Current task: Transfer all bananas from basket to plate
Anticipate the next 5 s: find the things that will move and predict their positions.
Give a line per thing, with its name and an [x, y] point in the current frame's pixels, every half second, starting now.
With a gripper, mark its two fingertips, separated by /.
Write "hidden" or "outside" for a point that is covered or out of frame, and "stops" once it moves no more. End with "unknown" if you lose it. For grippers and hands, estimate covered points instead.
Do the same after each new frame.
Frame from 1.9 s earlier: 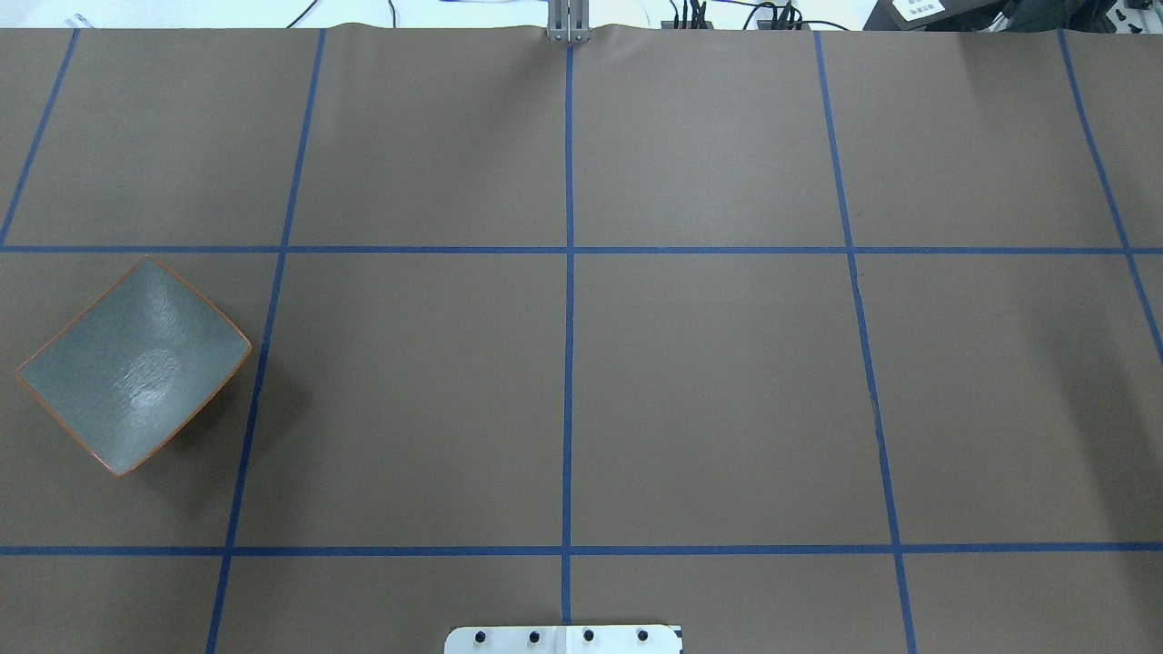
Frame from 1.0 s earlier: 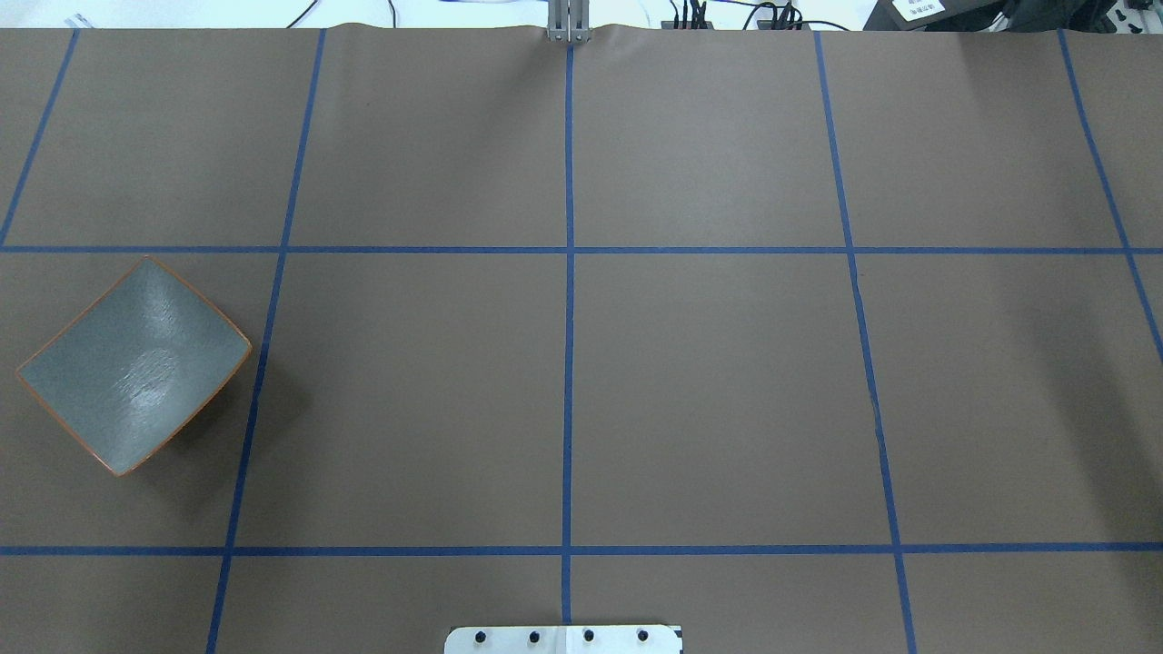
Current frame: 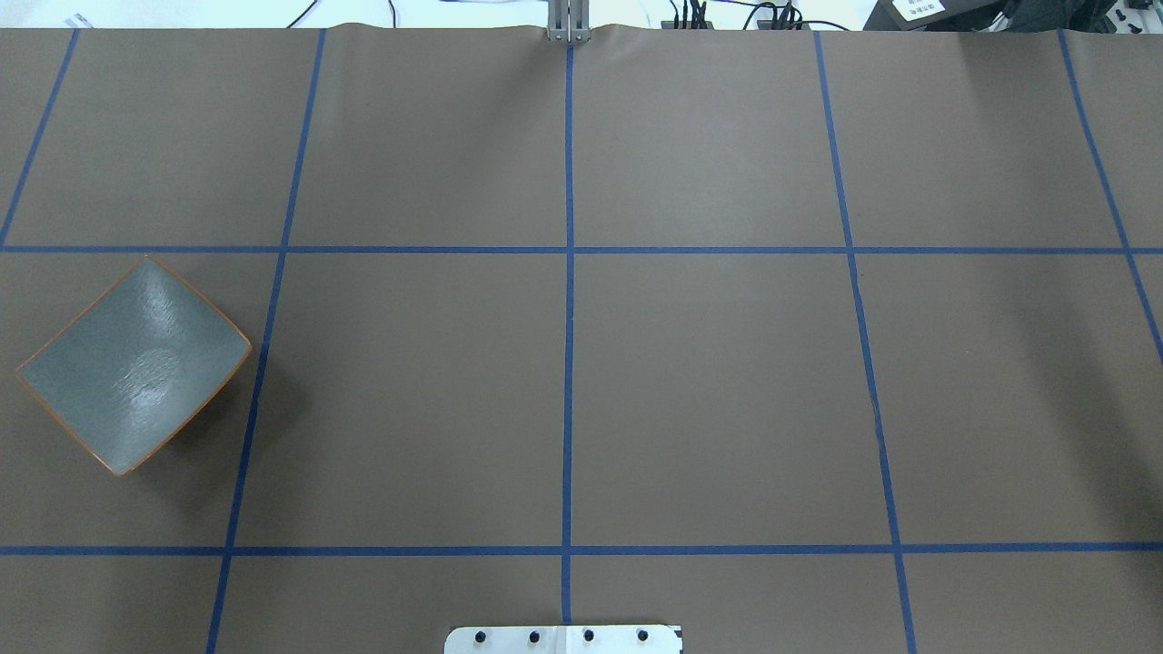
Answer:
yellow banana: hidden hidden hidden hidden hidden hidden hidden hidden hidden [1122, 110] [1005, 129]
robot's right gripper: outside outside outside outside outside outside outside outside outside [1130, 107]/[1159, 111] [977, 81]/[1007, 94]

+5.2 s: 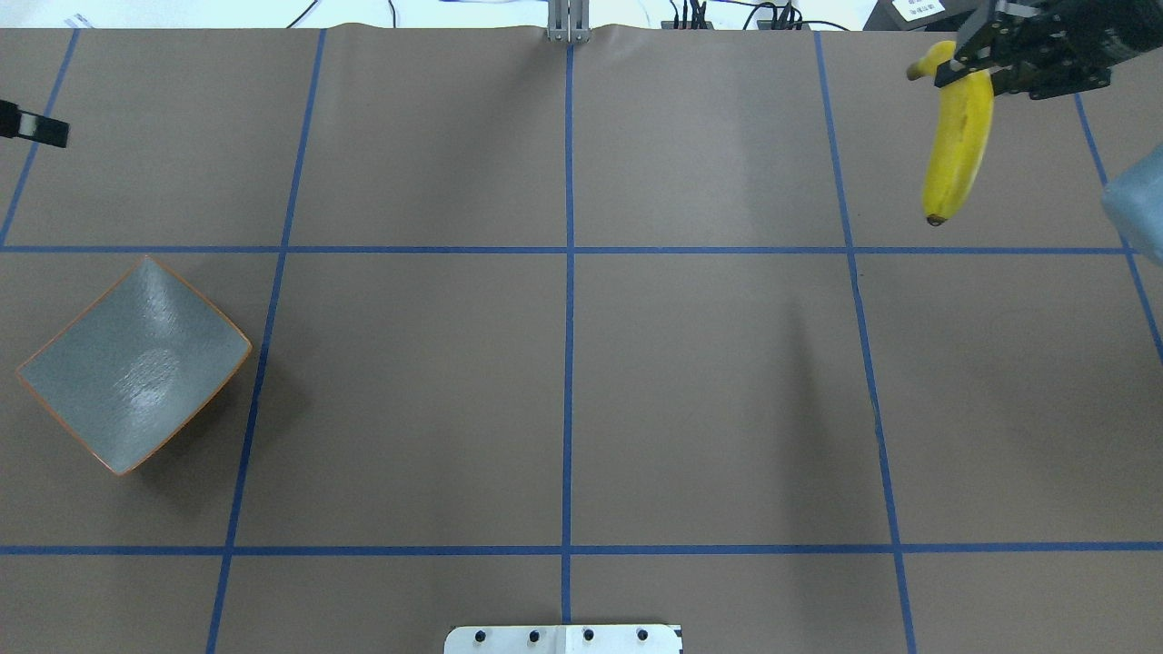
yellow banana: [958, 136] [798, 156] [699, 204] [606, 254] [561, 272] [536, 277] [518, 284] [447, 295] [338, 317] [238, 337] [151, 354]
robot's left gripper: [46, 124]/[97, 134] [294, 145]/[351, 131] [432, 224]/[492, 213] [482, 289]/[541, 289] [502, 308]/[560, 311] [523, 314]/[559, 316] [526, 320]/[552, 323] [447, 340]/[471, 342] [302, 363]/[324, 364] [183, 396]/[207, 399] [151, 390]/[176, 394]
robot's right gripper: [911, 79]/[941, 95] [751, 105]/[781, 127] [641, 166]/[671, 185] [576, 200]/[609, 217] [533, 210]/[567, 229] [518, 209]/[553, 228] [509, 182]/[568, 216] [580, 141]/[652, 186] [723, 146]/[795, 172] [875, 145]/[949, 148] [1033, 155]/[1101, 139]

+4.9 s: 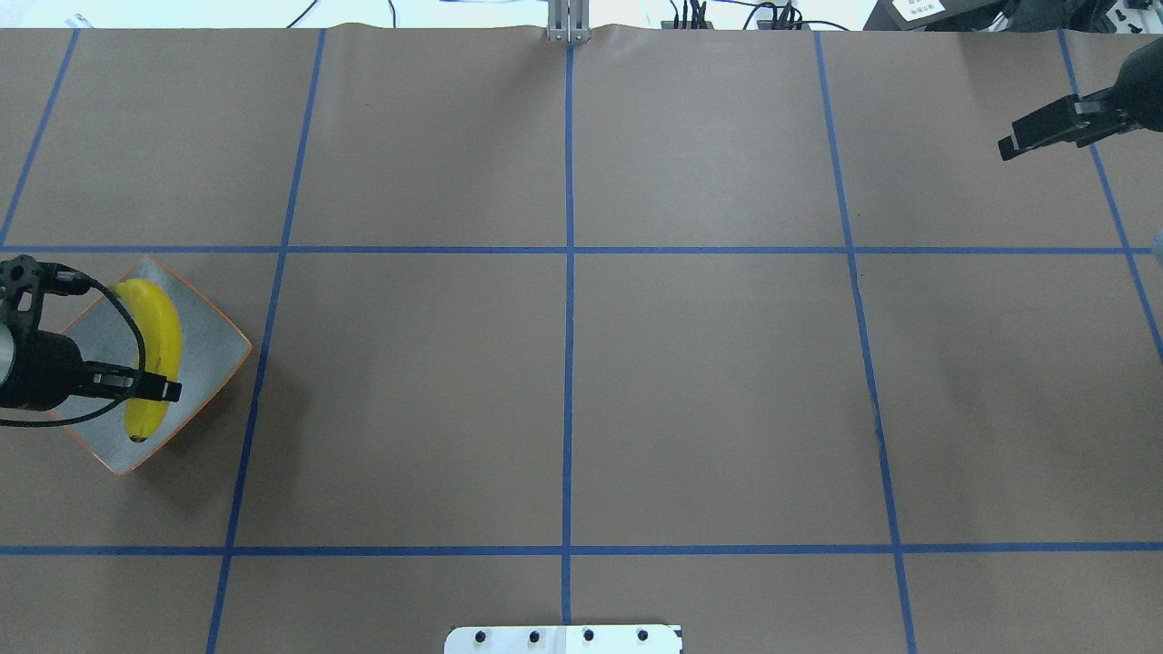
robot's left gripper: [154, 391]/[179, 394] [137, 388]/[166, 394] [86, 331]/[139, 343] [60, 290]/[111, 300] stops
robot's right gripper: [1012, 152]/[1082, 139] [1136, 178]/outside outside outside outside outside outside outside outside outside outside

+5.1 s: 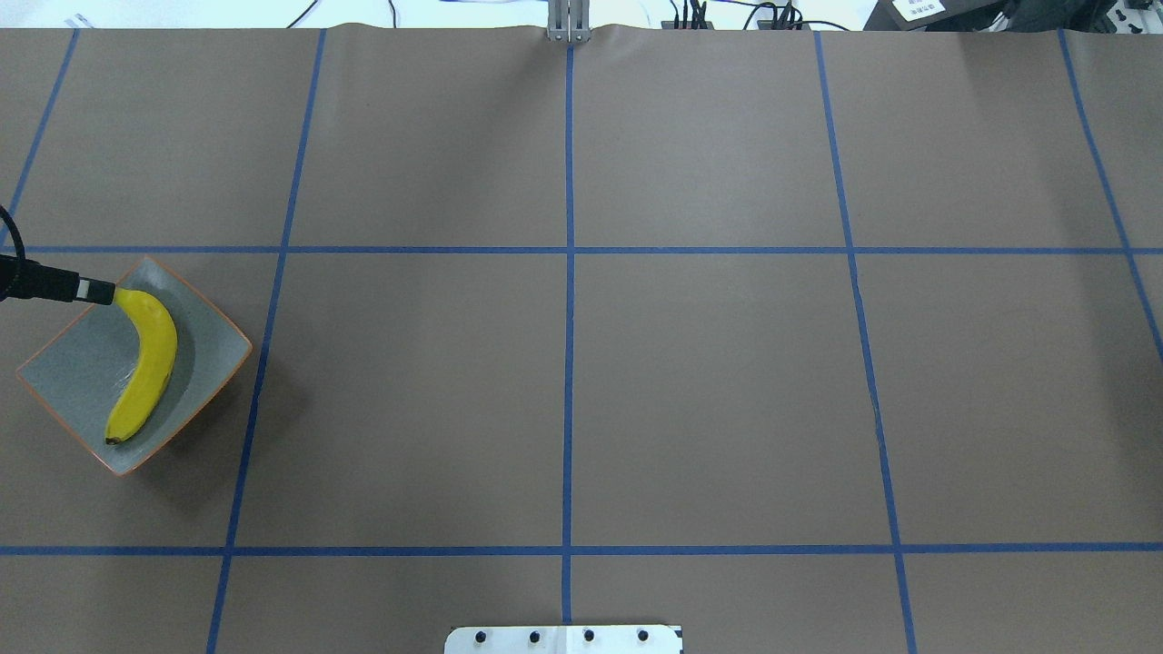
yellow banana: hidden hidden [1034, 142] [936, 155] [769, 184] [681, 234] [614, 281] [587, 313] [586, 326] [571, 334] [526, 337]
robot's left gripper: [61, 286]/[112, 296] [71, 281]/[121, 290] [111, 258]/[160, 268] [289, 246]/[338, 247] [429, 247]/[485, 243] [492, 279]/[550, 279] [527, 318]/[584, 325] [549, 341]/[604, 353] [579, 376]/[620, 390] [591, 390]/[614, 399] [523, 391]/[544, 398]
robot's right gripper: outside outside [1105, 74]/[1142, 74] [907, 85]/[938, 98] [763, 118]/[790, 141] [654, 170]/[682, 192] [589, 217]/[619, 235] [567, 237]/[598, 255] [563, 241]/[594, 258] [549, 203]/[604, 235] [619, 145]/[683, 192]

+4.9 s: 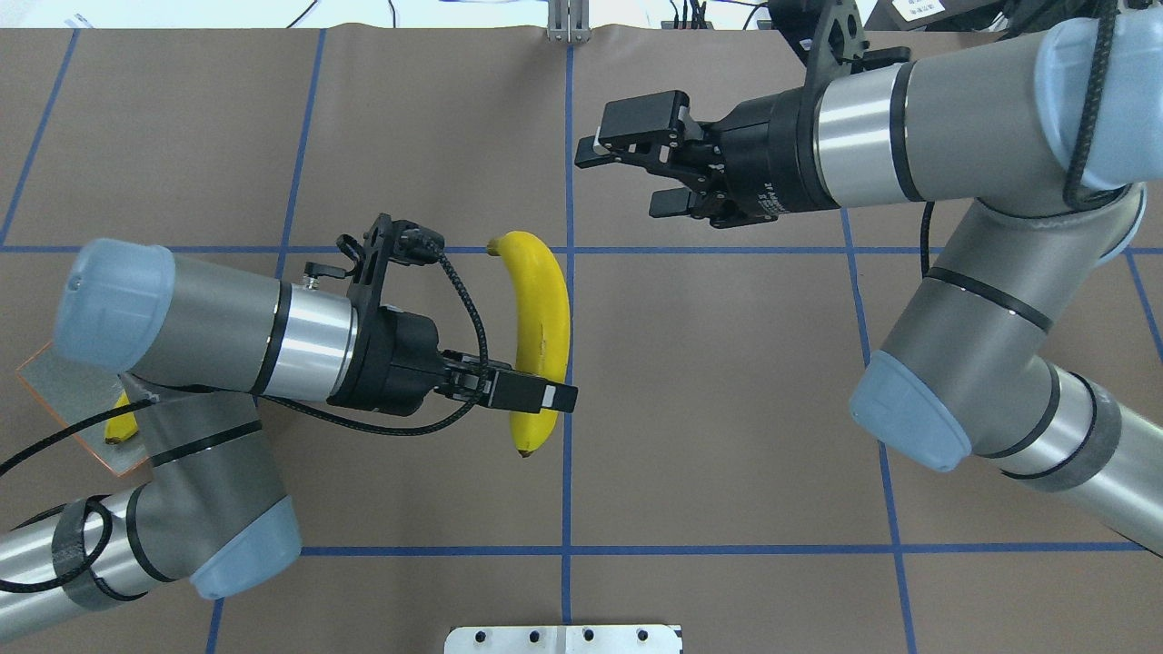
yellow banana: [540, 338] [445, 333] [231, 350] [170, 370] stops
robot's left gripper: [541, 392]/[563, 399] [392, 373]/[412, 376] [258, 396]/[278, 400] [181, 415]/[204, 420] [159, 409]/[185, 416] [130, 385]/[184, 401] [113, 329]/[162, 342] [119, 313]/[167, 326] [128, 306]/[175, 319] stops
robot's right gripper: [601, 151]/[667, 197] [724, 137]/[791, 171] [875, 162]/[947, 171] [1040, 182]/[1110, 170] [1123, 181]/outside [1153, 179]/outside outside outside outside outside outside

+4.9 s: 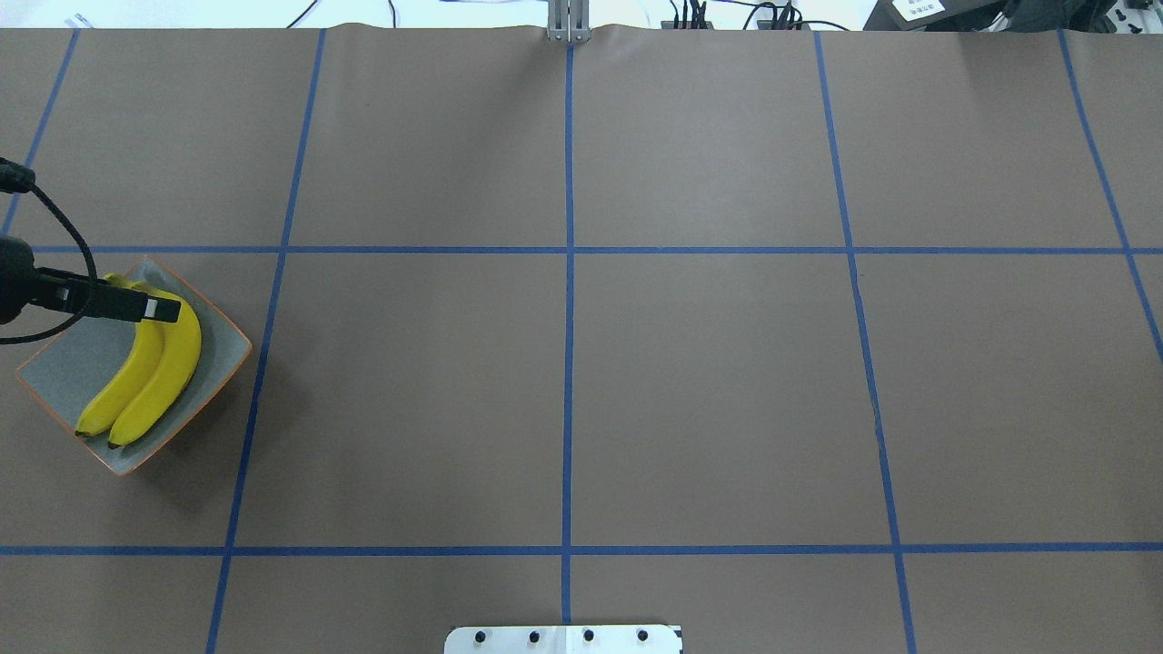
bright yellow curved banana: hidden hidden hidden hidden hidden hidden hidden [1145, 109] [897, 96] [728, 152] [650, 209]
robot's left gripper: [131, 300]/[179, 313] [132, 299]/[179, 313] [132, 299]/[179, 313] [132, 300]/[179, 313] [132, 301]/[179, 314] [148, 292]/[196, 303] [214, 255]/[262, 258] [291, 242]/[338, 243] [425, 235]/[478, 232] [499, 244]/[556, 245] [551, 271]/[611, 277]
robot's right gripper: outside outside outside outside outside outside outside [1059, 83]/[1094, 94] [862, 76]/[893, 96] [719, 135]/[751, 155] [635, 201]/[670, 217]

